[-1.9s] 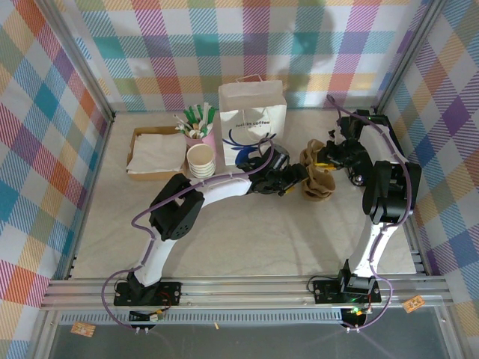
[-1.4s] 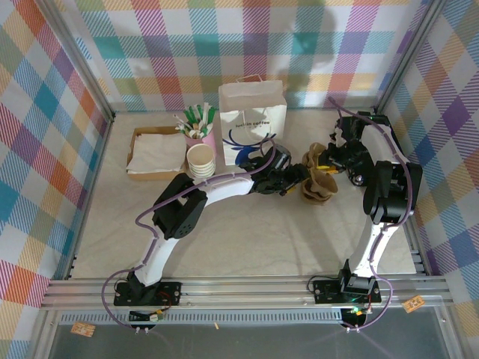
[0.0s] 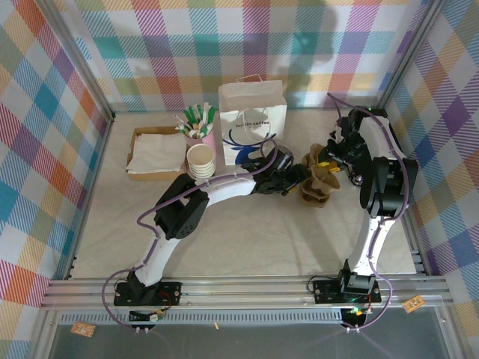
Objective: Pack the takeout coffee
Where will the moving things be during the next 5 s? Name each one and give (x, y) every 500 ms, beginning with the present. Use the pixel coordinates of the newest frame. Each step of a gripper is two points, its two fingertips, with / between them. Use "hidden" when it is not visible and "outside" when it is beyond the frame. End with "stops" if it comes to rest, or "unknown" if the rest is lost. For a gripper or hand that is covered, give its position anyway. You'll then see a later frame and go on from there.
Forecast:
robot's left gripper: (296, 187)/(308, 178) (295, 187)/(307, 177) (292, 182)/(305, 172) (291, 175)/(304, 165) (292, 178)/(305, 169) (295, 175)/(307, 165) stops

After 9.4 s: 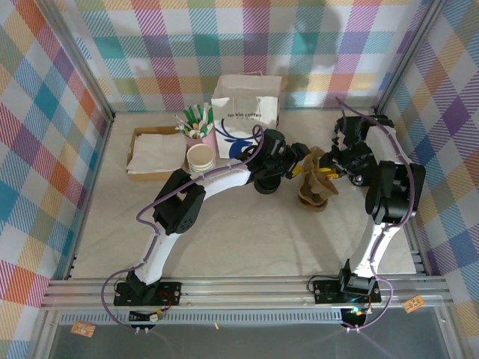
brown pulp cup carrier: (320, 173) (320, 173) (320, 174) (320, 174) (321, 173) (325, 171) (329, 168) (334, 166) (333, 171) (325, 173) (324, 175)
robot's left gripper: (302, 167)/(310, 155) (301, 169)/(309, 157) (302, 172)/(310, 160) (302, 173)/(310, 162) (302, 173)/(310, 162) (301, 180)/(310, 170) (301, 183)/(311, 172) (298, 175)/(309, 164) (278, 148)/(294, 141) (209, 96)/(225, 89) (213, 102)/(227, 98)
robot's right gripper: (319, 171)/(323, 175) (319, 171)/(323, 175) (319, 172)/(324, 175) (320, 172)/(324, 176) (320, 172)/(324, 176) (321, 170)/(325, 174) (324, 168)/(329, 172) (331, 167)/(336, 171) (330, 171)/(336, 175) (319, 173)/(325, 176) (318, 174)/(323, 178)

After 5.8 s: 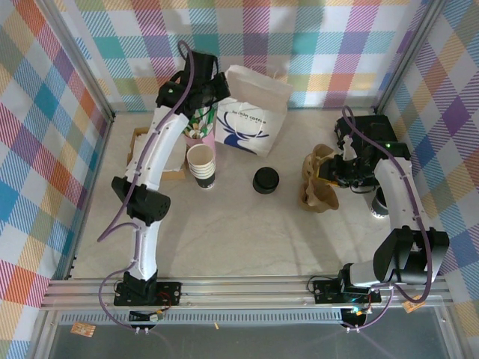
white paper coffee bag: (252, 111) (248, 90) (242, 83) (234, 132) (225, 181) (217, 203) (217, 203) (217, 203) (221, 204) (225, 204) (229, 205)
brown pulp cup carrier: (322, 177) (323, 178) (325, 179) (326, 177) (327, 176) (327, 176) (320, 177) (315, 180) (314, 182) (312, 185) (312, 186)
robot's left gripper: (222, 88)/(222, 88) (222, 65)/(222, 65) (202, 54)/(202, 54) (192, 142)/(192, 142) (183, 183)/(183, 183) (167, 187)/(177, 168) (203, 142)/(225, 153) (201, 150)/(218, 163) (203, 164)/(214, 173) (206, 171)/(214, 176) (217, 178)/(217, 178)
robot's right gripper: (318, 177)/(324, 180) (320, 178)/(326, 180) (320, 178)/(326, 181) (320, 179)/(326, 182) (323, 175)/(330, 178) (323, 175)/(329, 178) (313, 177)/(320, 180) (308, 180)/(314, 183) (304, 181)/(311, 183) (304, 184)/(310, 187) (302, 187)/(308, 190)

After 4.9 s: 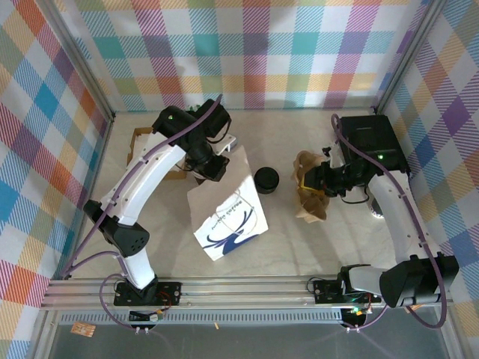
white paper coffee bag: (228, 205) (236, 206) (245, 204) (251, 201) (240, 198) (228, 193) (237, 196) (241, 199) (242, 202) (240, 203) (238, 204)
brown pulp cup carrier: (311, 186) (313, 187) (313, 184) (312, 178) (311, 170) (299, 161) (275, 163) (259, 164) (249, 166) (242, 162) (237, 167)
robot's left gripper: (216, 176)/(218, 177) (219, 179)/(219, 179) (222, 182)/(222, 182) (219, 186)/(227, 185) (216, 184)/(217, 184) (230, 177)/(230, 177) (235, 183)/(235, 183) (232, 193)/(237, 193) (225, 193)/(231, 192) (218, 197)/(224, 196) (214, 200)/(221, 198)
robot's right gripper: (302, 186)/(308, 189) (305, 189)/(312, 192) (305, 181)/(312, 184) (303, 177)/(310, 180) (304, 171)/(311, 174) (298, 153)/(302, 158) (267, 156)/(272, 161) (255, 167)/(261, 171) (243, 165)/(249, 169) (235, 160)/(242, 163) (231, 167)/(239, 167)

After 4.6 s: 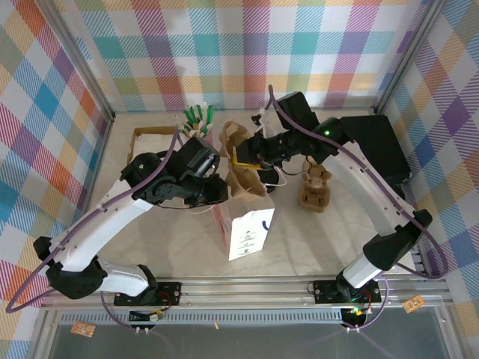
brown pulp cup carrier: (240, 161) (237, 169) (234, 173) (229, 174) (228, 177) (228, 176) (230, 176) (233, 176) (233, 174) (230, 168) (228, 165)
robot's left gripper: (217, 196)/(224, 195) (213, 200)/(220, 198) (211, 197)/(218, 195) (205, 197)/(214, 195) (204, 199)/(213, 196) (204, 199)/(212, 196) (205, 199)/(213, 196) stops
robot's right gripper: (234, 162)/(241, 164) (230, 170)/(238, 169) (225, 176)/(234, 174) (221, 177)/(229, 175) (221, 178)/(229, 177) (220, 178)/(228, 177) (220, 176)/(228, 174) (226, 177)/(234, 174) (225, 174)/(233, 170) (224, 169)/(232, 165) (220, 166)/(229, 162)

